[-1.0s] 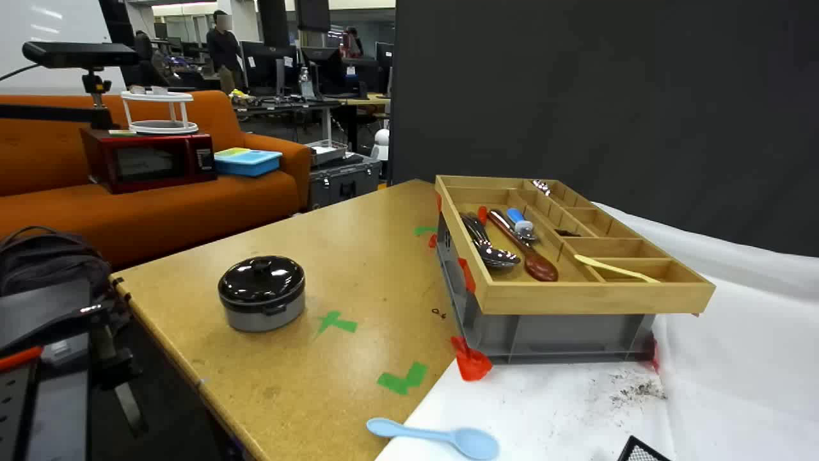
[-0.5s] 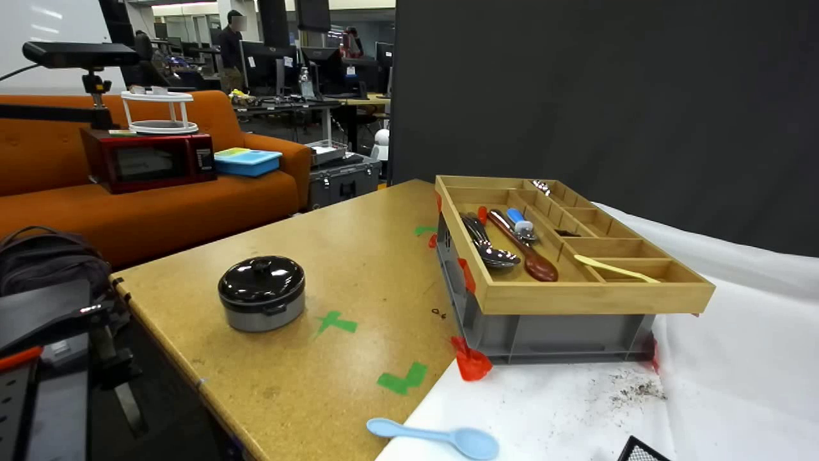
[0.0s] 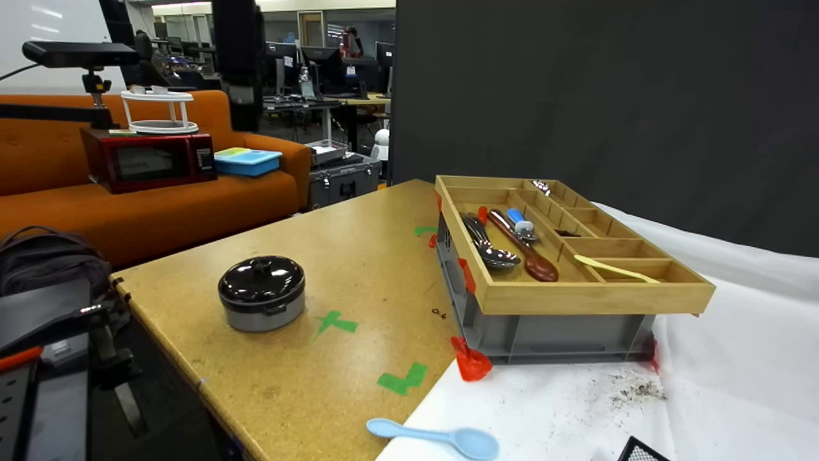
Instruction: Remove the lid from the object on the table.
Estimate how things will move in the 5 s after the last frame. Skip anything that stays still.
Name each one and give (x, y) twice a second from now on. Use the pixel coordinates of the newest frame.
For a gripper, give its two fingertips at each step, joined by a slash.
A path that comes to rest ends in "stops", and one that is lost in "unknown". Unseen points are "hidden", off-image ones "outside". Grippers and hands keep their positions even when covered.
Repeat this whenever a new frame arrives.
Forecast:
glossy black lid: (261, 279) (261, 279) (261, 279) (262, 278) (265, 275) (267, 267) (268, 252) (279, 200) (289, 180) (292, 210) (295, 240)
robot gripper: (244, 129)/(256, 110) (234, 188)/(266, 158) (232, 235)/(274, 204) (238, 259)/(279, 233) (247, 271)/(281, 251) (255, 269)/(280, 254) (262, 251)/(276, 241) (279, 198)/(284, 191) (291, 174)/(292, 167) (295, 195)/(291, 186) (298, 217)/(291, 206)

